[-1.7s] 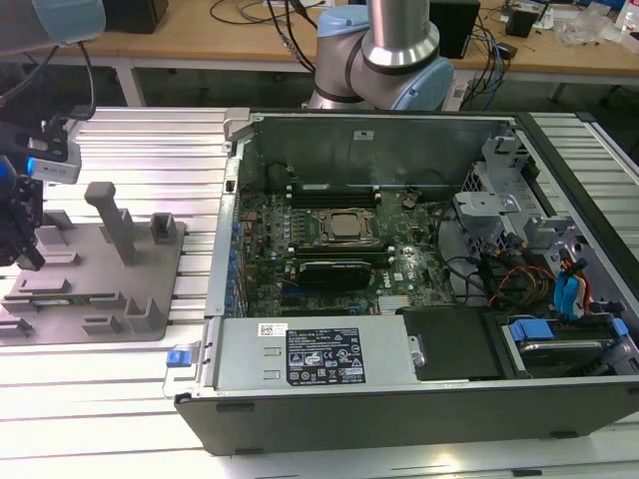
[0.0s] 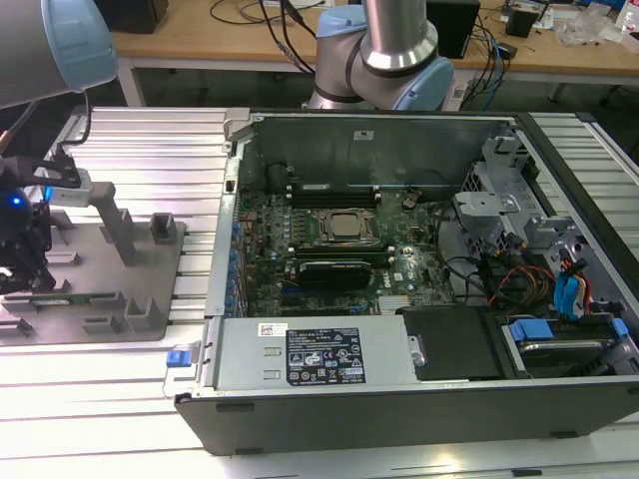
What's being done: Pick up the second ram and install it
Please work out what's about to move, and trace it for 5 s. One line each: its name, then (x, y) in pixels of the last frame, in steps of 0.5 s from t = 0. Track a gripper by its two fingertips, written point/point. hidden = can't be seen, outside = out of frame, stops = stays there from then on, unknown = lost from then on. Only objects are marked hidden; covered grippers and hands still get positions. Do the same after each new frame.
gripper: (48, 303)/(48, 303) (47, 305)/(47, 305) (48, 302)/(46, 308) (49, 299)/(44, 311) (51, 303)/(47, 315) (54, 306)/(50, 319) (54, 307)/(51, 319) (54, 310)/(52, 316) stops

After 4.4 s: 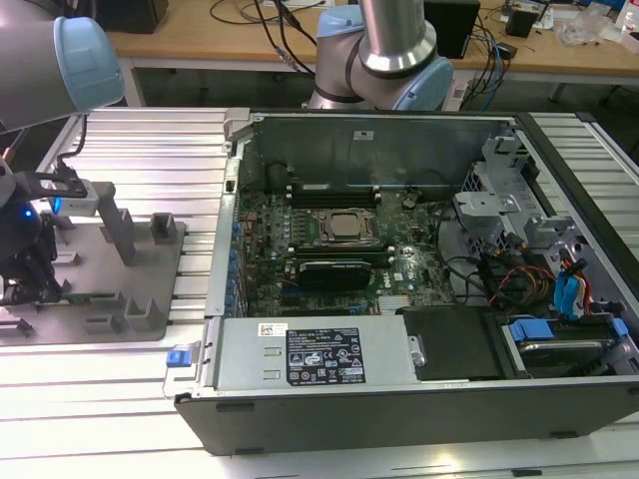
green RAM stick: (63, 300) (63, 300) (64, 300) (64, 299) (64, 299) (63, 299) (63, 298) (61, 295) (58, 290) (56, 286) (52, 282)
gripper: (55, 310)/(54, 315) (55, 312)/(55, 312) (55, 312)/(55, 312) (56, 312)/(56, 312) (56, 312)/(56, 312) (55, 312)/(55, 312) (55, 311)/(55, 311) (54, 311)/(54, 311) (50, 306)/(50, 306) (45, 300)/(45, 300) (43, 297)/(43, 297)

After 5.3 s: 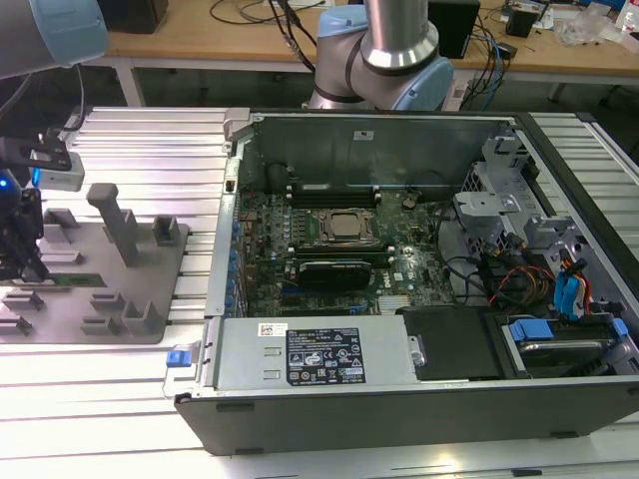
green RAM stick: (50, 279) (47, 274) (44, 270) (40, 265) (37, 260) (33, 254) (28, 248) (24, 241) (20, 236) (16, 231) (14, 227)
gripper: (41, 294)/(41, 294) (37, 287)/(37, 287) (35, 285)/(35, 285) (33, 281)/(33, 281) (29, 276)/(29, 276) (25, 271)/(25, 271) (21, 266)/(21, 266) (17, 259)/(17, 259) (12, 254)/(12, 254) (8, 248)/(8, 248) (5, 244)/(5, 244)

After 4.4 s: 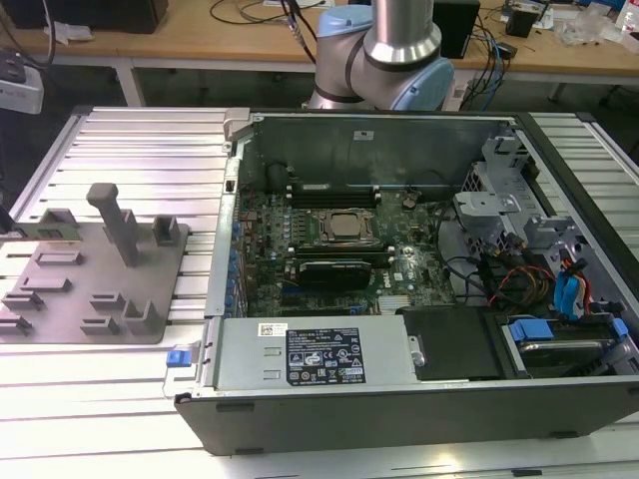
green RAM stick: (17, 232) (14, 228) (11, 224) (8, 219) (4, 214) (1, 209) (0, 200) (0, 190) (0, 183) (0, 179) (0, 175)
gripper: (9, 249)/(9, 249) (5, 244)/(5, 244) (3, 241)/(3, 241) outside outside outside outside outside outside outside outside

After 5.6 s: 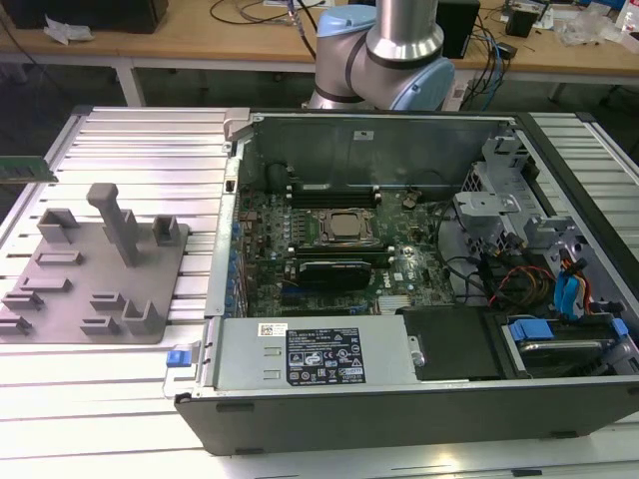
green RAM stick: (0, 170) (0, 170) (0, 170) (7, 170) (24, 170) (41, 170) (56, 170) (70, 170) (86, 170) (110, 170) (130, 169)
gripper: outside outside outside outside (20, 190)/(20, 190) (38, 189)/(38, 189) (52, 189)/(52, 189) (66, 189)/(66, 189) (84, 189)/(84, 189) (101, 188)/(101, 188) (124, 188)/(124, 188)

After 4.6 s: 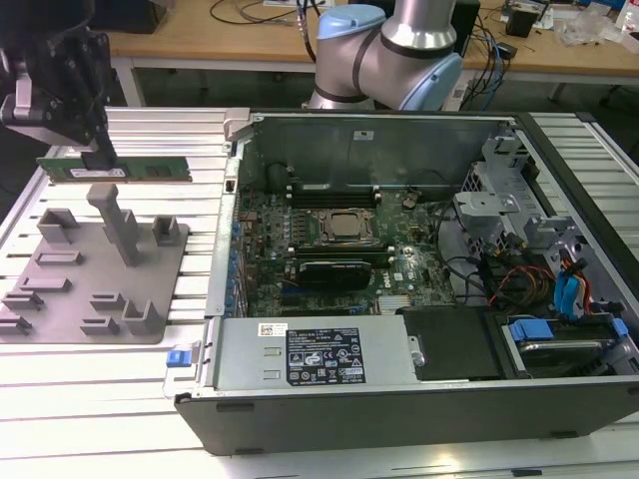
green RAM stick: (115, 170) (133, 169) (152, 169) (172, 169) (183, 169) (201, 170) (229, 172) (256, 173) (283, 175) (308, 175) (329, 175)
gripper: (106, 188)/(106, 188) (126, 188)/(126, 188) (147, 187)/(147, 187) (164, 187)/(164, 187) (174, 187)/(174, 187) (189, 187)/(189, 187) (207, 186)/(207, 186) (232, 186)/(232, 186) (271, 190)/(271, 190) (303, 191)/(303, 191) (317, 188)/(317, 188)

